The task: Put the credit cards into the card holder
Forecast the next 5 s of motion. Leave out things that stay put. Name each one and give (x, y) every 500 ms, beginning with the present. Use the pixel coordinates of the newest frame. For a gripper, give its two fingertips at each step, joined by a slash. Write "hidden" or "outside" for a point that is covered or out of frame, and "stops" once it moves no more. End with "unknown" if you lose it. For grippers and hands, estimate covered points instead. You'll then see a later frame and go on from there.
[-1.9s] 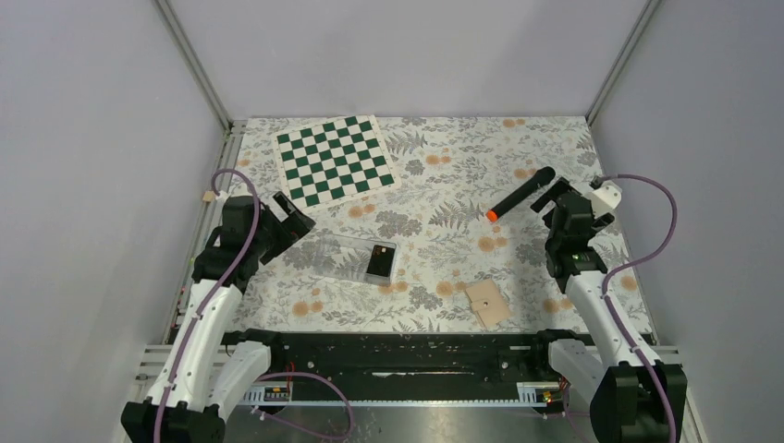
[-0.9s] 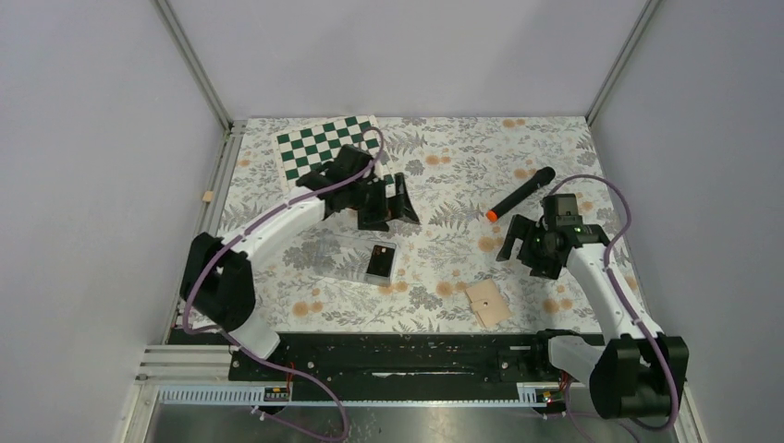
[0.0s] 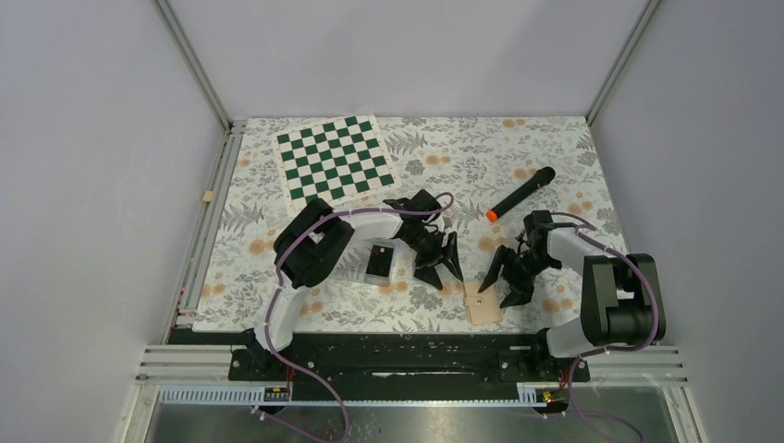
tan card holder with blue sleeves: (483, 302) (470, 289) (466, 273) (461, 257) (461, 258) (464, 265) (461, 261) (466, 251) (462, 259) stops
robot's left gripper: (442, 287)/(462, 280) (457, 274)/(469, 269) (437, 247)/(457, 240) (421, 257)/(443, 253) (425, 253)/(446, 248) (432, 260)/(452, 255) (443, 269)/(449, 267) (438, 264)/(454, 260) (434, 256)/(454, 258) (441, 255)/(461, 259) (439, 261)/(458, 265)
robot's right gripper: (480, 291)/(500, 305) (475, 283)/(479, 287) (470, 250)/(473, 253) (470, 257)/(476, 262) (473, 261)/(473, 261) (471, 269)/(485, 279) (464, 267)/(468, 271) (470, 257)/(470, 257) (468, 265)/(468, 265) stops

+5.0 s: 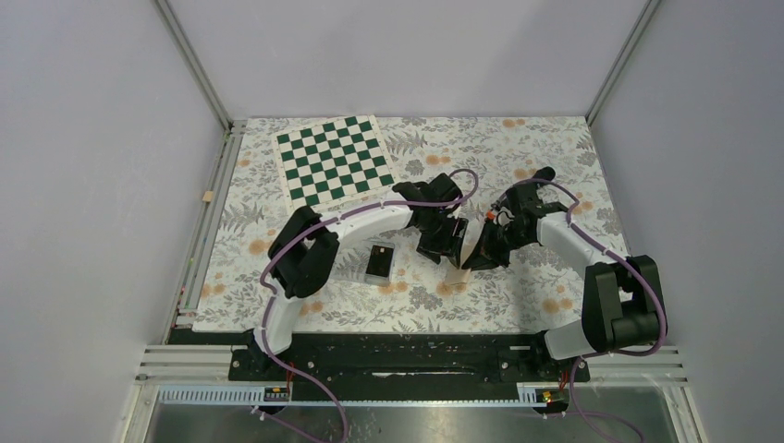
tan card holder with blue sleeves: (458, 263) (456, 266) (455, 266) (454, 266) (454, 266) (454, 266) (450, 254) (426, 243) (415, 237) (422, 242) (413, 257)
robot's left gripper: (439, 261)/(457, 264) (428, 257)/(441, 259) (424, 262)/(442, 260) (432, 254)/(447, 252) (432, 262)/(441, 261) (437, 265)/(438, 265) (440, 238)/(441, 239) (423, 221)/(424, 222) (412, 222)/(412, 223) (402, 223)/(402, 224) (401, 240)/(401, 241)
robot's right gripper: (464, 268)/(464, 268) (461, 270)/(461, 270) (461, 270)/(461, 270) (461, 270)/(461, 270) (461, 270)/(461, 270) (460, 269)/(460, 269) (454, 246)/(471, 255) (456, 231)/(479, 235) (455, 217)/(473, 212) (442, 212)/(458, 206) (428, 218)/(437, 196)

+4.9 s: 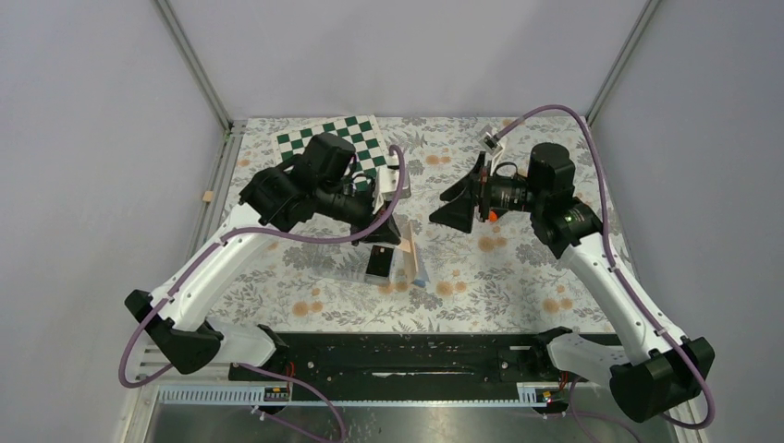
tan card holder with blue sleeves: (414, 256) (404, 264) (410, 273) (408, 273) (410, 270) (421, 263) (434, 251) (451, 236) (450, 233) stops
robot's left gripper: (401, 238)/(401, 240) (398, 249)/(397, 250) (397, 247)/(397, 249) (398, 245)/(398, 246) (405, 232)/(404, 234) (409, 224)/(409, 226) (385, 185)/(409, 213) (386, 233)/(412, 234) (400, 245)/(424, 246) (403, 243)/(427, 243) (411, 241)/(430, 241)
robot's right gripper: (430, 215)/(440, 196) (411, 231)/(409, 205) (410, 249)/(404, 227) (419, 269)/(415, 251) (419, 268)/(419, 252) (419, 250)/(419, 250) (435, 231)/(435, 231) (453, 215)/(453, 215) (452, 210)/(452, 210) stops

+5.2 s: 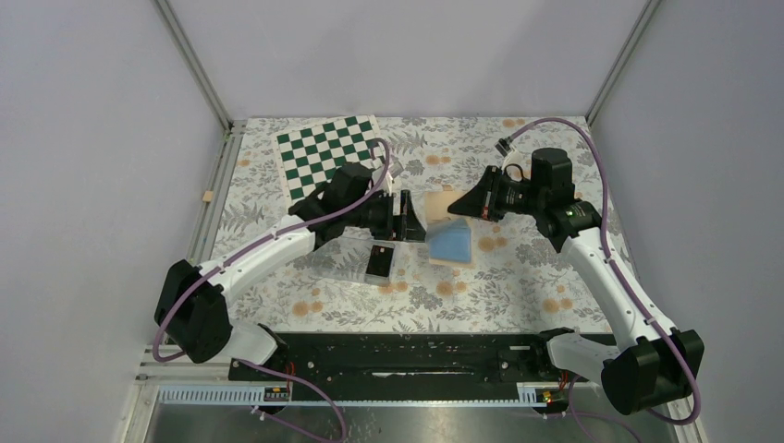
tan card holder with blue sleeves: (448, 229) (445, 229) (441, 225) (436, 223) (428, 231) (423, 252) (430, 269) (432, 273) (440, 266) (450, 260) (454, 268)
robot's left gripper: (410, 237)/(429, 238) (412, 226)/(427, 222) (428, 218)/(434, 215) (436, 217)/(436, 217) (425, 228)/(425, 227) (422, 250)/(423, 250) (431, 266)/(431, 266) (430, 265)/(431, 265) (401, 246)/(424, 252) (390, 235)/(416, 242) (393, 235)/(418, 241)
robot's right gripper: (450, 208)/(450, 208) (447, 211)/(447, 211) (442, 200)/(442, 200) (442, 197)/(443, 198) (452, 202)/(471, 204) (428, 246)/(453, 238) (428, 250)/(452, 240) (432, 263)/(432, 263) (447, 251)/(447, 251) (450, 252)/(450, 252) (457, 259)/(457, 259)

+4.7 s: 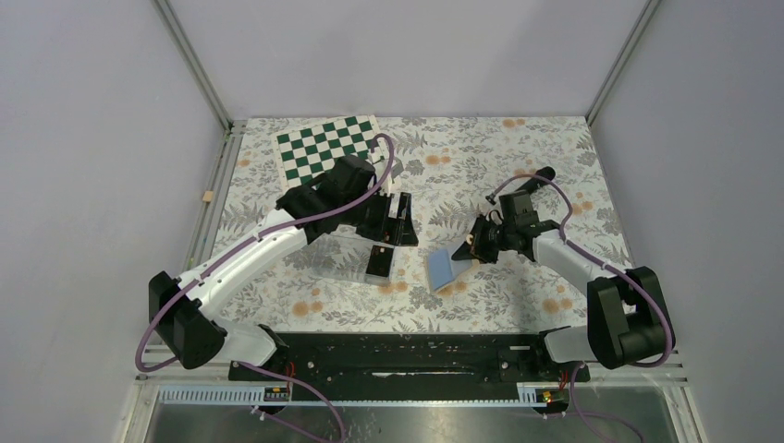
robot's left gripper: (392, 235)/(417, 241) (393, 235)/(418, 241) (395, 234)/(419, 240) (395, 236)/(419, 242) (393, 235)/(418, 240) (370, 235)/(396, 232) (361, 257)/(382, 250) (364, 261)/(377, 258) (371, 258)/(377, 257) stops
robot's right gripper: (454, 258)/(454, 258) (457, 262)/(460, 264) (460, 267)/(479, 278) (472, 269)/(500, 277) (482, 275)/(512, 279) (483, 247)/(517, 251) (444, 233)/(472, 236) (405, 249)/(422, 255) (393, 250)/(402, 253) (397, 258)/(399, 259) (394, 260)/(397, 261)

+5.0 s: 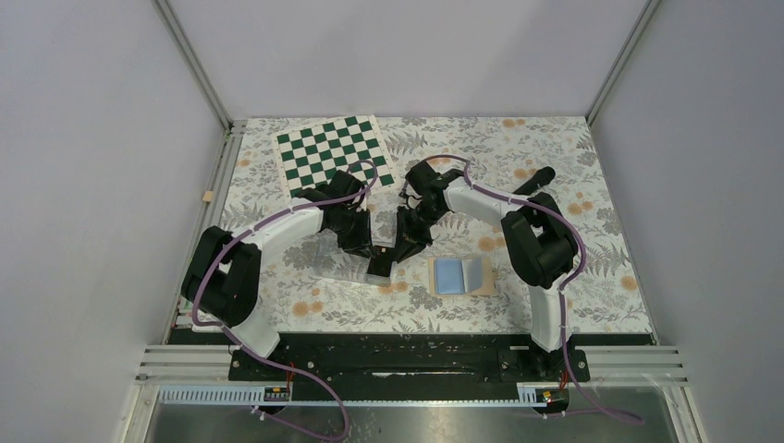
robot's left gripper: (370, 256)/(373, 255) (372, 258)/(373, 258) (375, 259)/(376, 259) (378, 261)/(379, 261) (378, 257)/(387, 257) (371, 258)/(381, 257) (374, 263)/(375, 263) (374, 264)/(375, 264) (374, 262)/(375, 262) (376, 261)/(377, 261) (391, 259)/(393, 259)

